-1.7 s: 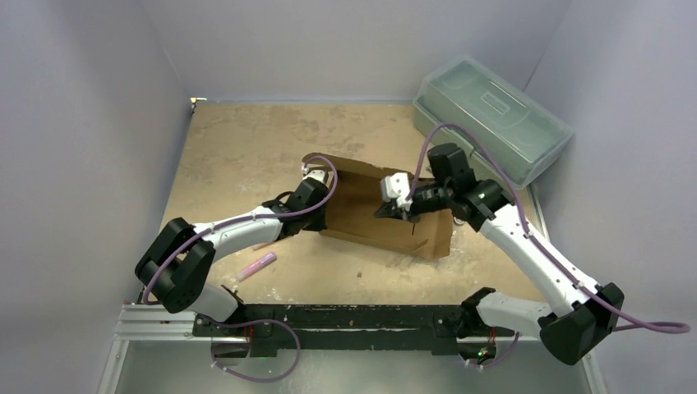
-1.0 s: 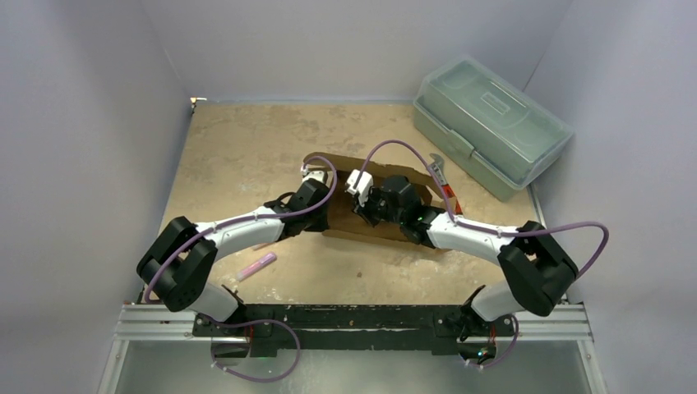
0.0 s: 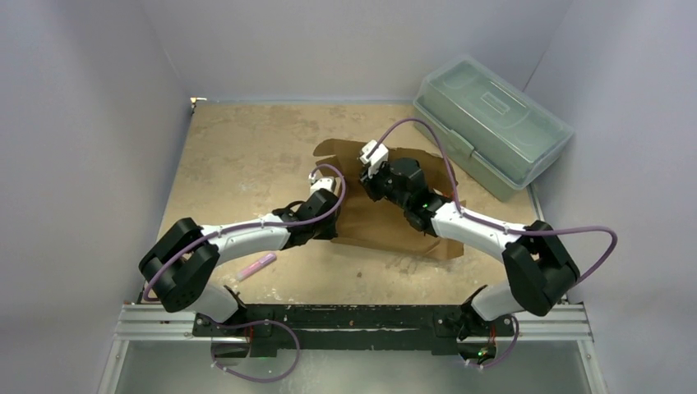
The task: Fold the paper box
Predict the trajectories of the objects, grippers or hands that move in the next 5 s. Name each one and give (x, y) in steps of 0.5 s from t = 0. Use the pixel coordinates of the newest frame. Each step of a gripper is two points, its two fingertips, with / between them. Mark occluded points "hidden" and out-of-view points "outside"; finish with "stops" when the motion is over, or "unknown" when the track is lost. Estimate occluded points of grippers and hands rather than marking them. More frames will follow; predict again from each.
brown cardboard box: (388, 198) (388, 194) (388, 197) (389, 206) (388, 205) (388, 205) (388, 205) (387, 205) (387, 203) (388, 191) (390, 176)
robot's left gripper: (333, 230)/(334, 230) (333, 230)/(334, 230) (334, 229)/(335, 229) (333, 227)/(334, 228) (330, 227)/(332, 227) (331, 226)/(332, 226) (331, 226)/(332, 226) (330, 225)/(332, 225) (329, 219)/(333, 219) (332, 205)/(339, 206) (336, 200)/(343, 201)
robot's right gripper: (357, 180)/(361, 176) (350, 197)/(350, 197) (355, 205)/(355, 205) (350, 232)/(352, 212) (352, 236)/(351, 221) (358, 239)/(356, 219) (370, 248)/(366, 227) (371, 246)/(370, 241) stops

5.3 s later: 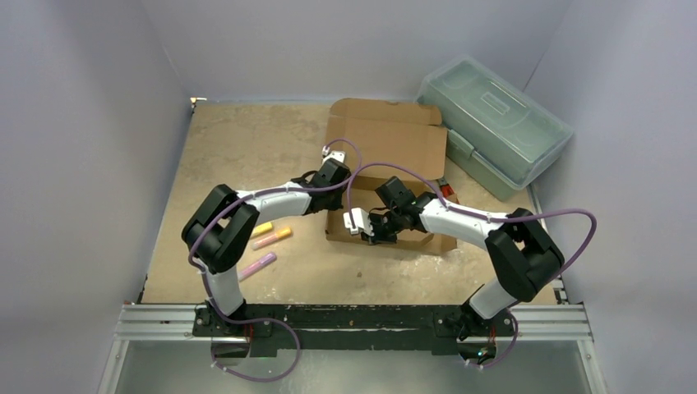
brown cardboard box: (389, 176) (386, 177) (383, 178) (380, 178) (378, 184) (376, 187) (375, 187) (372, 183) (363, 172) (358, 176) (353, 182)
robot's left gripper: (334, 202)/(335, 202) (326, 196)/(340, 197) (319, 190)/(335, 191) (328, 197)/(330, 197) (314, 196)/(328, 197) (300, 167)/(318, 162) (311, 167)/(319, 155) (324, 152)/(324, 151) (310, 135)/(310, 135) (290, 148)/(290, 148) (298, 156)/(299, 156)
robot's right gripper: (369, 244)/(369, 243) (369, 245)/(368, 243) (369, 249)/(367, 234) (371, 243)/(369, 226) (373, 244)/(370, 220) (405, 205)/(416, 171) (414, 209)/(425, 183) (414, 210)/(424, 184) (416, 211)/(429, 184) (413, 198)/(430, 183) (405, 195)/(422, 183)

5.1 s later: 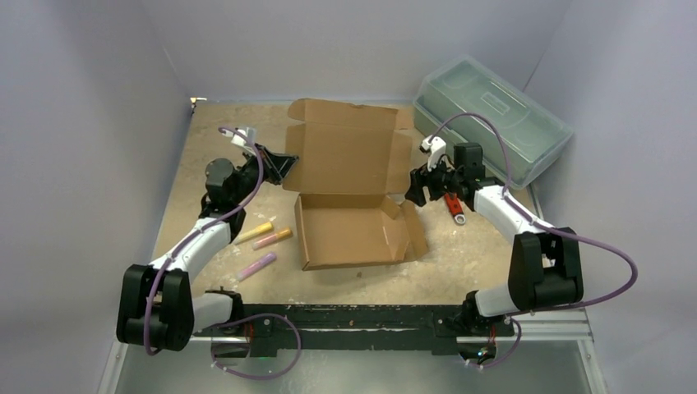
brown cardboard box: (352, 183) (349, 182) (347, 179) (350, 175) (357, 170) (362, 167) (364, 171) (366, 174) stops
robot's left gripper: (296, 156)/(297, 156) (291, 157)/(292, 157) (291, 156)/(291, 156) (293, 155)/(294, 155) (303, 160)/(303, 160) (313, 167)/(314, 167) stops
robot's right gripper: (406, 195)/(422, 184) (404, 217)/(415, 208) (409, 210)/(409, 210) (410, 201)/(410, 201) (413, 179)/(413, 178) (409, 185)/(409, 184) (408, 188)/(414, 182) (409, 197)/(417, 189) (407, 200)/(410, 198) stops

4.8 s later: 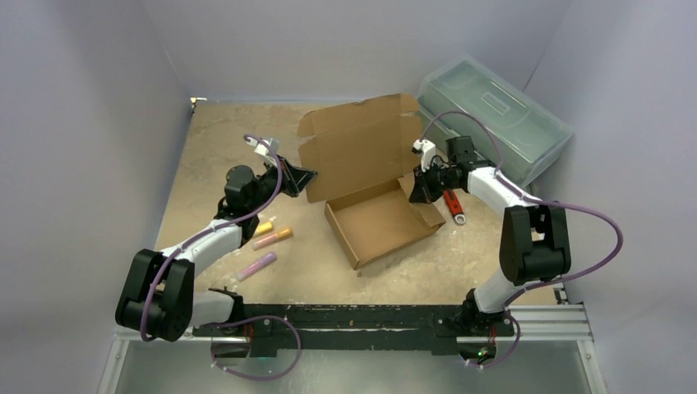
robot's right gripper: (409, 200)/(410, 199) (405, 200)/(406, 199) (407, 198)/(411, 195) (417, 196)/(424, 190) (413, 200)/(430, 187) (410, 210)/(423, 202) (419, 201)/(420, 201) (416, 200)/(423, 195) (410, 202)/(421, 194) (414, 193)/(414, 193) (414, 196)/(422, 190)

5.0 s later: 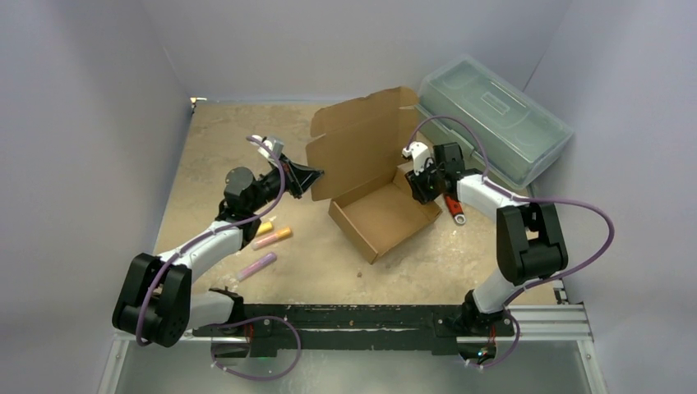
robot's right gripper: (414, 196)/(422, 190) (419, 198)/(419, 197) (415, 202)/(422, 195) (412, 201)/(424, 189) (411, 202)/(423, 189) (412, 199)/(425, 184) (414, 196)/(427, 182) (417, 202)/(426, 193) (420, 199)/(421, 198) (419, 191)/(433, 175) (432, 234)/(430, 210)

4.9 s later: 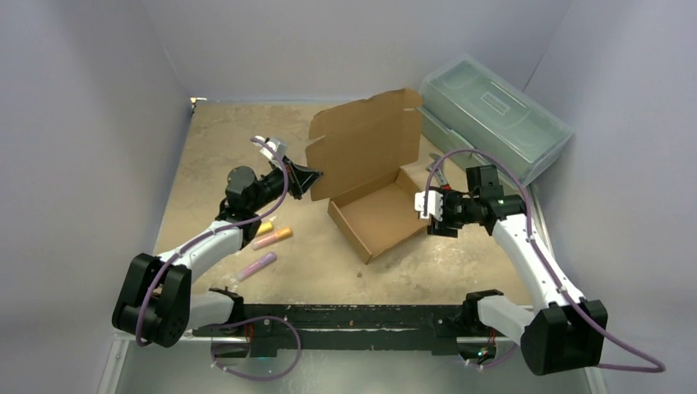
robot's left gripper: (321, 171)/(322, 172) (322, 172)/(322, 172) (323, 173)/(324, 173) (324, 173)/(325, 174) (325, 175)/(326, 176) (325, 175)/(326, 175) (309, 164)/(326, 171) (272, 185)/(300, 184) (277, 195)/(300, 200) (273, 205)/(290, 221) (282, 226)/(289, 235)
robot's right gripper: (430, 228)/(431, 204) (435, 239)/(429, 222) (432, 223)/(429, 212) (426, 220)/(423, 200) (416, 178)/(432, 164) (418, 187)/(426, 182) (425, 183)/(425, 183) (429, 179)/(430, 179) (416, 189)/(429, 182) (423, 177)/(436, 160) (414, 205)/(423, 184)

